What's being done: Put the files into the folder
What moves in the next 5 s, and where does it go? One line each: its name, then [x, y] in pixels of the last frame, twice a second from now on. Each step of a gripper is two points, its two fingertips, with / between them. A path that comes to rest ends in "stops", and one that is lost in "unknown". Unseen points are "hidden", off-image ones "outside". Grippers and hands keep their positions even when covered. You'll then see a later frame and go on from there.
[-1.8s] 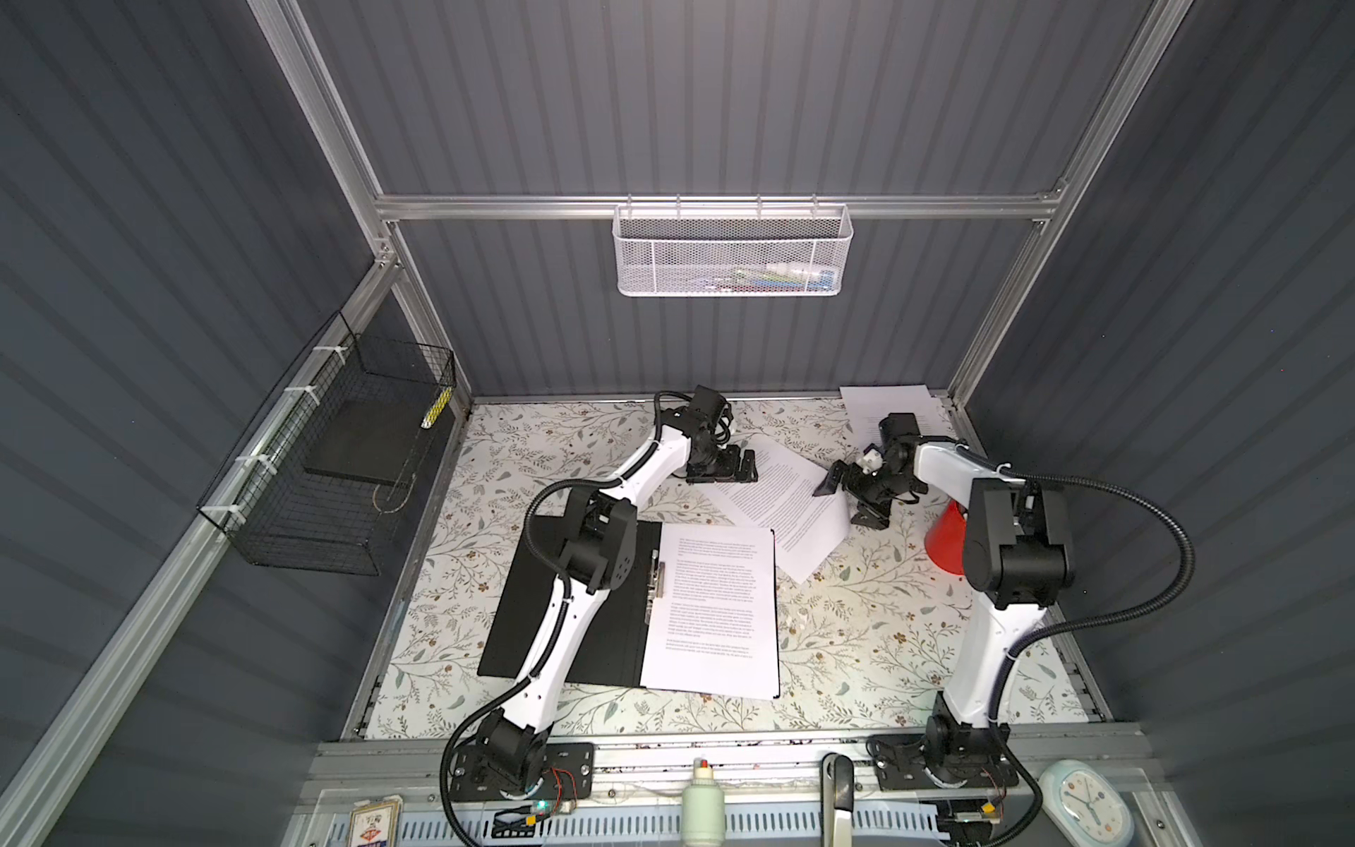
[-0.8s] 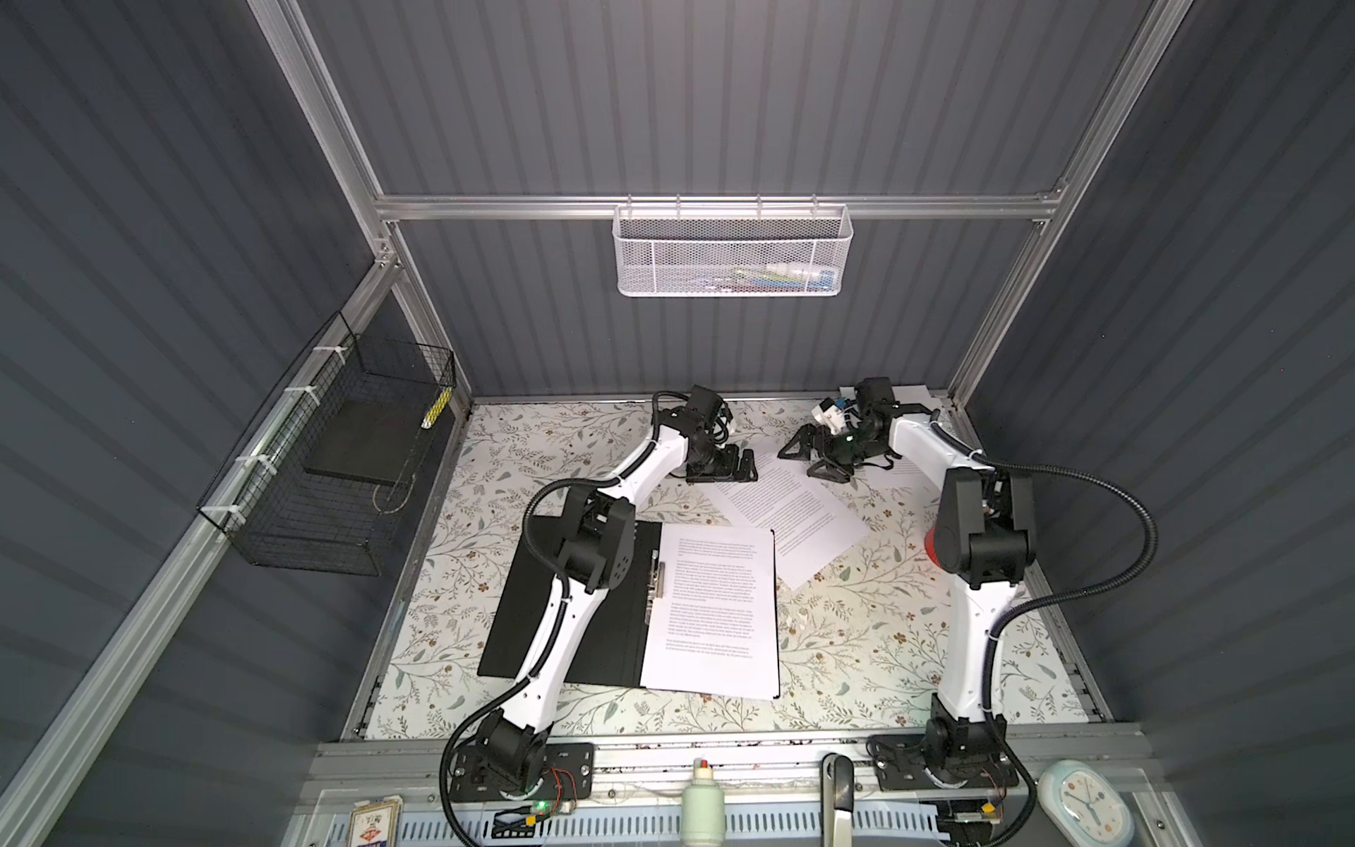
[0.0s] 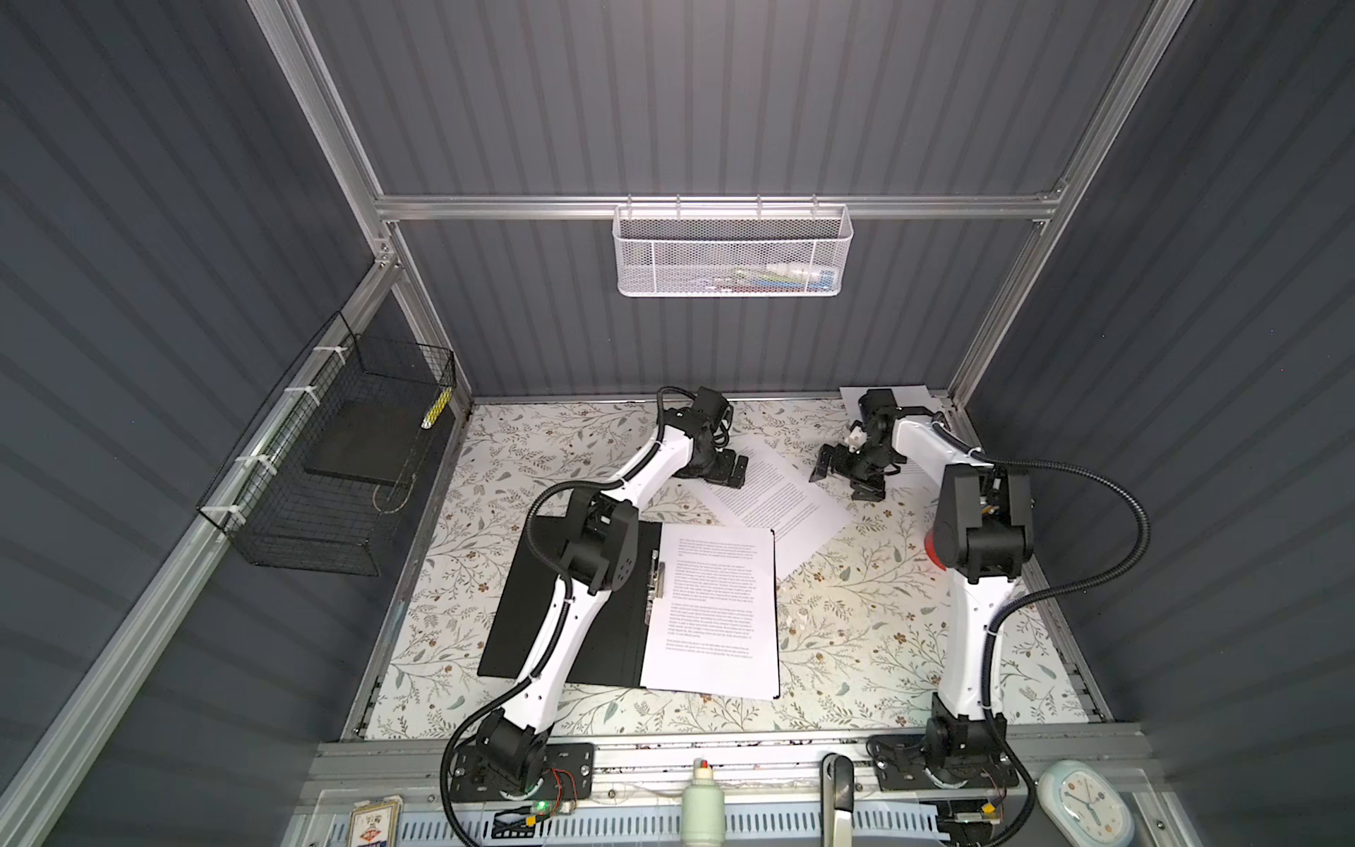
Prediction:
robot's left gripper: [698, 475]/[740, 482] [701, 476]/[742, 484] [708, 479]/[748, 489] [708, 479]/[748, 490] [708, 480]/[748, 490] [708, 480]/[748, 490] [708, 479]/[748, 490] [708, 480]/[748, 490] [710, 482]/[751, 490] [693, 418]/[742, 422] [622, 496]/[676, 500]
robot's right gripper: [810, 480]/[850, 498] [787, 497]/[826, 516] [755, 474]/[786, 490] [762, 476]/[790, 486] [767, 469]/[793, 477] [765, 466]/[795, 478] [771, 462]/[798, 474] [776, 463]/[799, 472] [794, 468]/[796, 469] [843, 399]/[844, 400] [777, 454]/[779, 455]

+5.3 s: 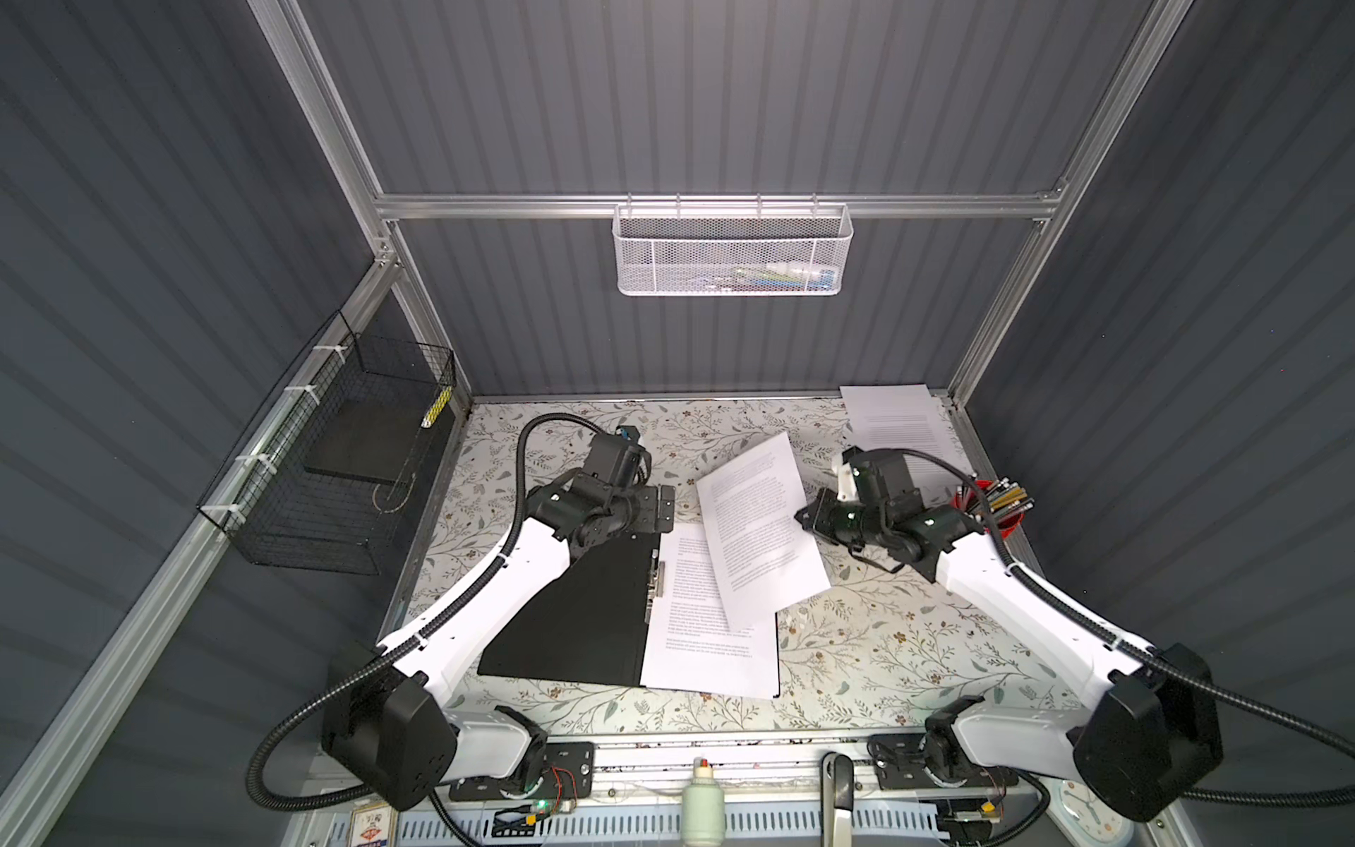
printed white paper sheet: [760, 529] [735, 577] [719, 596] [714, 603] [712, 608] [711, 610] [711, 610] [711, 610] [712, 609] [718, 605] [734, 594]
robot's left gripper: [617, 500]/[672, 505] [620, 507]/[675, 512] [619, 516]/[673, 521] [621, 517]/[675, 522] [623, 518]/[676, 523] [624, 518]/[677, 523] [616, 524]/[670, 528] [591, 563]/[631, 560] [612, 605]/[613, 605] [638, 602]/[639, 601] [656, 598]/[658, 598]
robot's right gripper: [799, 515]/[800, 516] [784, 578]/[785, 579] [767, 589]/[768, 589] [762, 595]/[763, 596] [761, 603]/[762, 604] [760, 607]/[762, 608] [745, 596]/[773, 615] [735, 570]/[779, 593] [742, 558]/[786, 579] [739, 539]/[779, 562] [741, 522]/[780, 545]

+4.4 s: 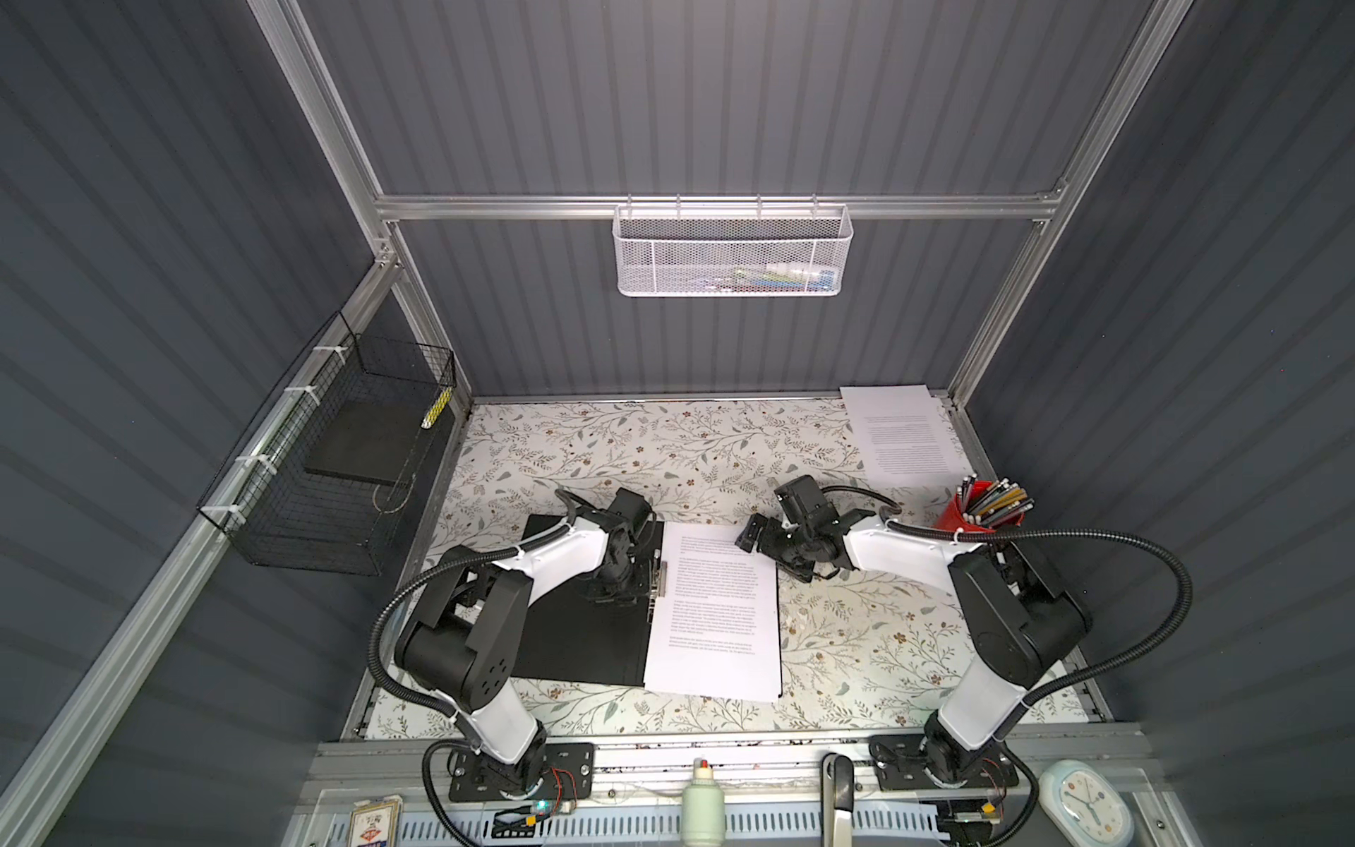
printed white paper sheet: [714, 608] [731, 595] [742, 590] stops
printed white paper sheet: [904, 436] [904, 436] [904, 436] [904, 436] [904, 436] [893, 447] [863, 501] [848, 497] [844, 496] [815, 492] [801, 484]
robot's left gripper: [632, 603]/[633, 603] [656, 599]/[657, 598] [641, 582]/[672, 581] [628, 557]/[670, 556] [625, 555]/[669, 553] [626, 539]/[671, 537] [633, 523]/[681, 521] [696, 519]/[741, 524] [751, 505]/[791, 510] [746, 487]/[782, 487] [738, 483]/[753, 481]
robot's right gripper: [738, 542]/[780, 564] [736, 523]/[775, 546] [814, 451]/[856, 475] [839, 460]/[880, 482] [838, 452]/[875, 479] [822, 460]/[856, 489] [762, 480]/[798, 508] [840, 455]/[875, 485] [810, 467]/[843, 497] [764, 463]/[795, 490] [822, 447]/[856, 474]

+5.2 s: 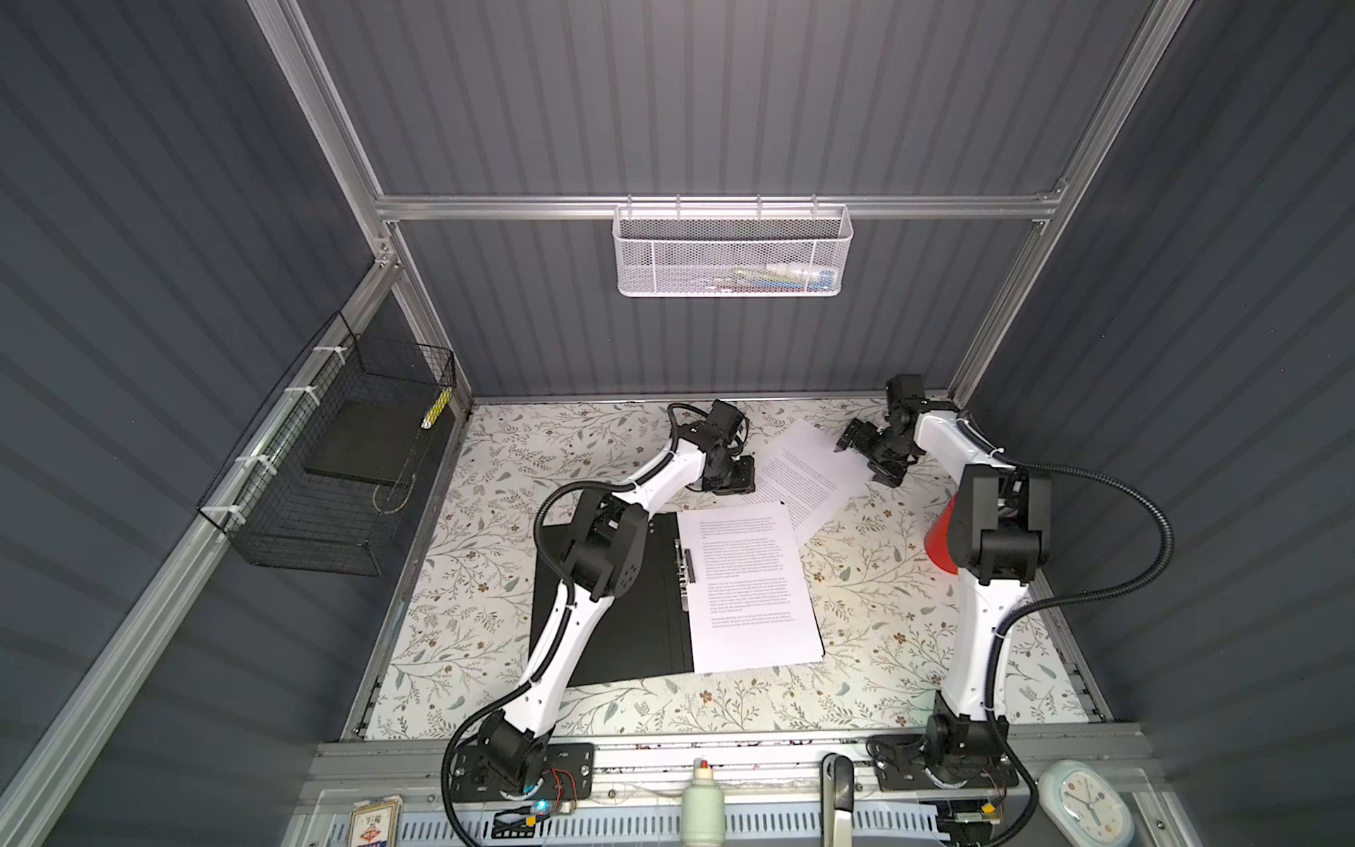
printed white paper sheet: [805, 481] [805, 479] [800, 476] [796, 477] [799, 476] [810, 440] [822, 401] [794, 443] [755, 527] [755, 570] [749, 578]
robot's left gripper: [740, 488]/[753, 487] [742, 490]/[752, 490] [743, 491]/[753, 490] [742, 491]/[753, 490] [741, 490]/[751, 489] [741, 490]/[754, 489] [726, 429]/[764, 429] [675, 434]/[726, 437] [628, 470]/[683, 476] [617, 488]/[671, 496] [617, 489]/[672, 496]
robot's right gripper: [836, 450]/[872, 477] [842, 446]/[875, 476] [831, 439]/[859, 473] [802, 463]/[827, 498] [803, 479]/[819, 502] [816, 491]/[817, 492] [845, 402]/[846, 402] [804, 405]/[805, 405] [784, 501]/[785, 501] [789, 563]/[790, 563] [774, 560]/[776, 560]

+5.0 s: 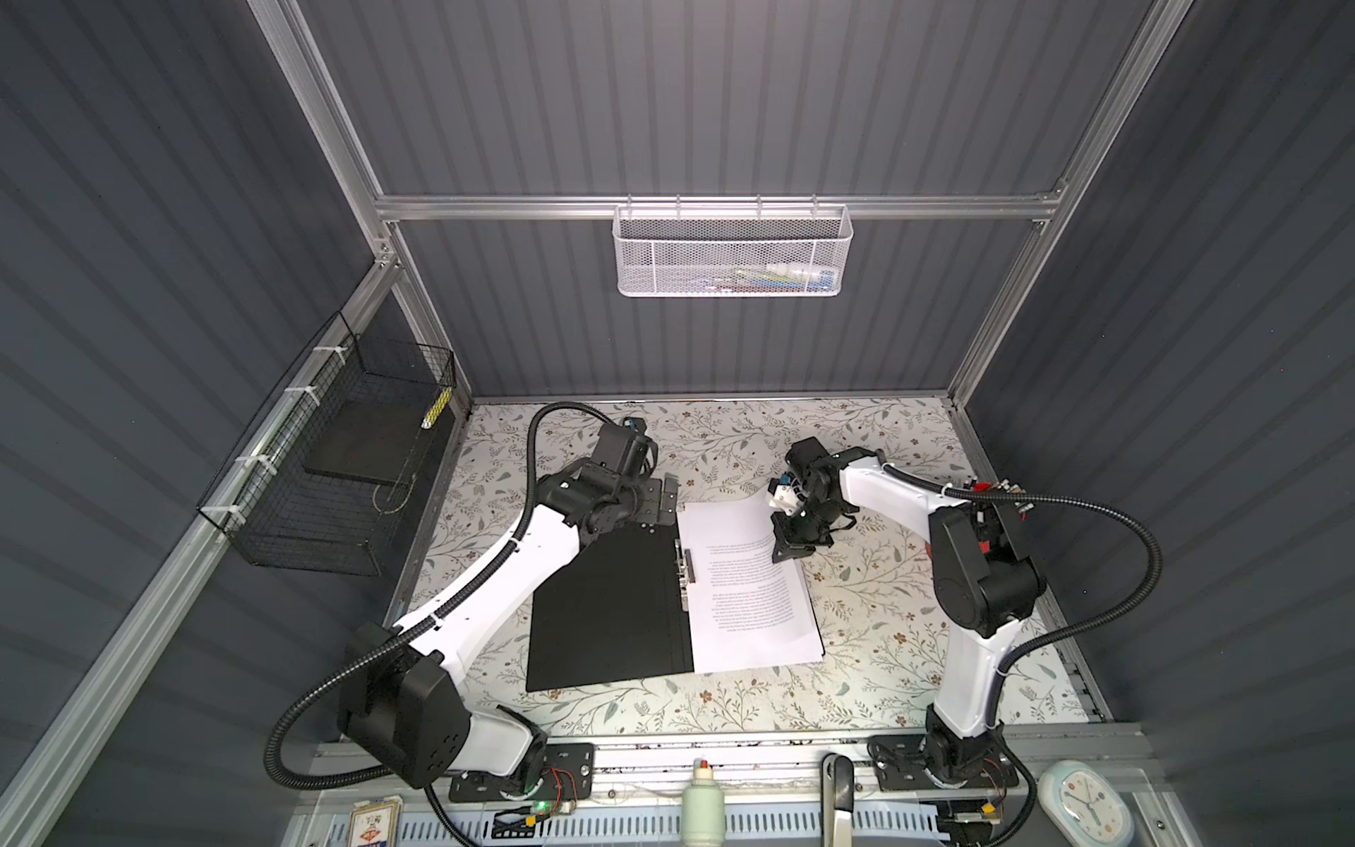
robot's left gripper: [617, 489]/[672, 496] [622, 503]/[675, 511] [621, 517]/[674, 526] [622, 519]/[675, 528] [623, 519]/[675, 528] [623, 519]/[675, 528] [623, 520]/[676, 529] [608, 526]/[662, 532] [585, 591]/[613, 584] [615, 605]/[616, 604] [643, 597]/[644, 596]
robot's right gripper: [774, 560]/[776, 560] [772, 562]/[773, 562] [773, 565]/[774, 565] [773, 570]/[774, 570] [770, 571]/[771, 571] [772, 577]/[773, 577] [768, 574]/[773, 574] [758, 566]/[793, 564] [737, 533]/[780, 530] [676, 542]/[714, 538] [668, 537]/[696, 535]

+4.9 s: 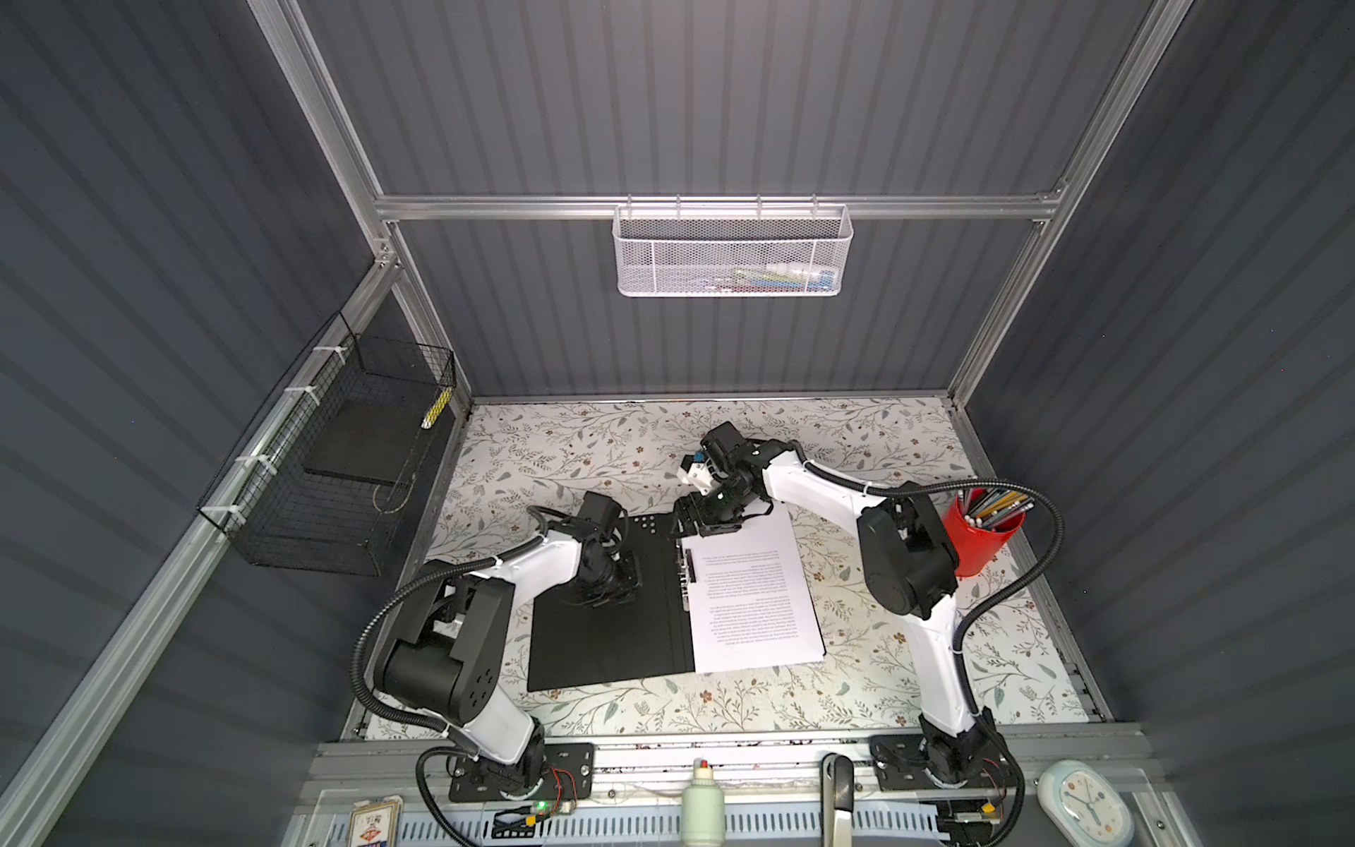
robot's left gripper: [636, 598]/[637, 598] [647, 595]/[648, 595] [647, 595]/[648, 595] [646, 595]/[647, 595] [635, 602]/[639, 600] [611, 598]/[646, 586] [552, 594]/[605, 573] [542, 594]/[595, 571] [542, 594]/[595, 571] [543, 595]/[595, 573] [554, 596]/[605, 575]
robot's right gripper: [669, 536]/[699, 534] [663, 541]/[686, 540] [658, 544]/[678, 543] [653, 552]/[670, 553] [658, 569]/[678, 566] [662, 562]/[697, 560] [688, 570]/[713, 580] [676, 564]/[690, 574] [674, 570]/[685, 579] [675, 578]/[683, 585] [681, 584]/[683, 586]

